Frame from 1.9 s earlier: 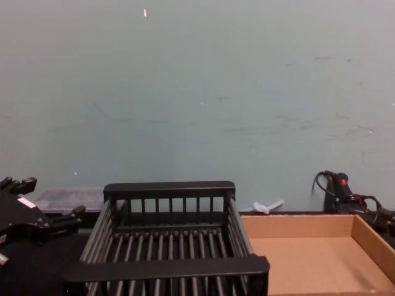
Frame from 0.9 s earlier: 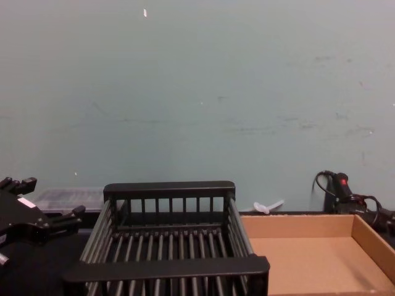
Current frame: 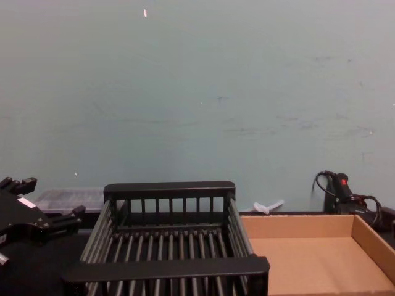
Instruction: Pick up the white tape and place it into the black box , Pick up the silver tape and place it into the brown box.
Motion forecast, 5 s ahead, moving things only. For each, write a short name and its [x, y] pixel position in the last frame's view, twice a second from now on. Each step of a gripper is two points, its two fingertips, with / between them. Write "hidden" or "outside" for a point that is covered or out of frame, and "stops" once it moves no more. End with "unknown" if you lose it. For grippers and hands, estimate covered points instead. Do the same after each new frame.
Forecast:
right gripper: [384, 218]/[394, 208] [390, 250]/[394, 240] outside outside outside outside outside outside outside outside outside

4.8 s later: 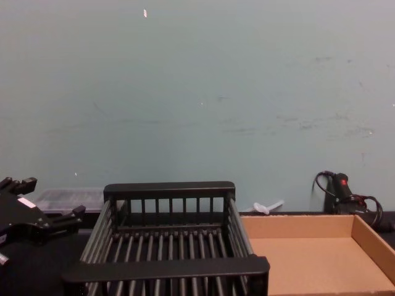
white tape roll: hidden hidden hidden hidden [383, 281] [357, 242] [314, 177] [252, 166] [196, 174] [182, 206] [185, 248]
right gripper: outside outside outside outside outside outside [320, 147]/[326, 139] [267, 149]/[273, 142] [210, 156]/[216, 150] [193, 177]/[201, 170] [190, 177]/[205, 166]

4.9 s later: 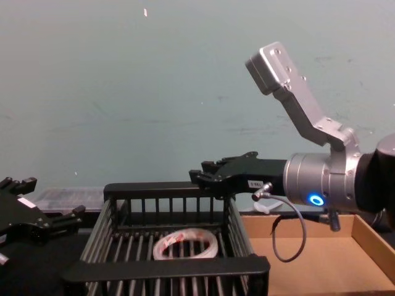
right gripper: [191, 176]/[203, 166] [183, 181]/[210, 162] [193, 181]/[223, 160] [202, 181]/[236, 157] [254, 193]/[291, 169] [293, 238]/[326, 207] [280, 292]/[316, 261] [262, 295]/[293, 290] outside outside outside

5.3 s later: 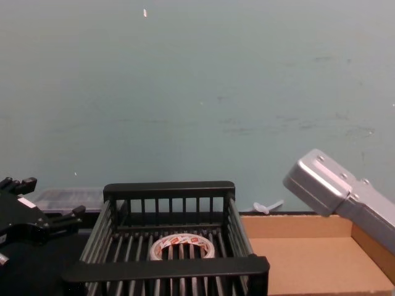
silver tape roll: hidden hidden hidden hidden [268, 282] [291, 207] [305, 178] [303, 201] [298, 225] [301, 243] [303, 254]
right gripper: outside outside outside outside [268, 260]/[276, 249] [297, 189]/[305, 179] [312, 162]/[321, 155] [308, 187]/[316, 183] [302, 211]/[310, 205] [298, 216]/[312, 207] [294, 219]/[317, 204]

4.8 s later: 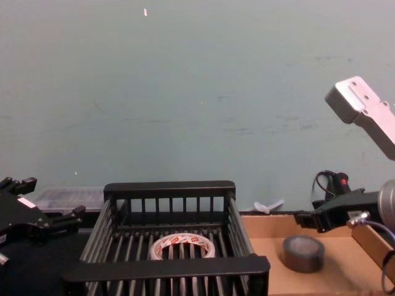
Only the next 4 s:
right gripper: [296, 218]/[314, 205] [290, 220]/[320, 202] [287, 217]/[327, 195] [293, 195]/[334, 176] [320, 209]/[368, 186] [337, 242]/[387, 218] [332, 250]/[380, 227] stops

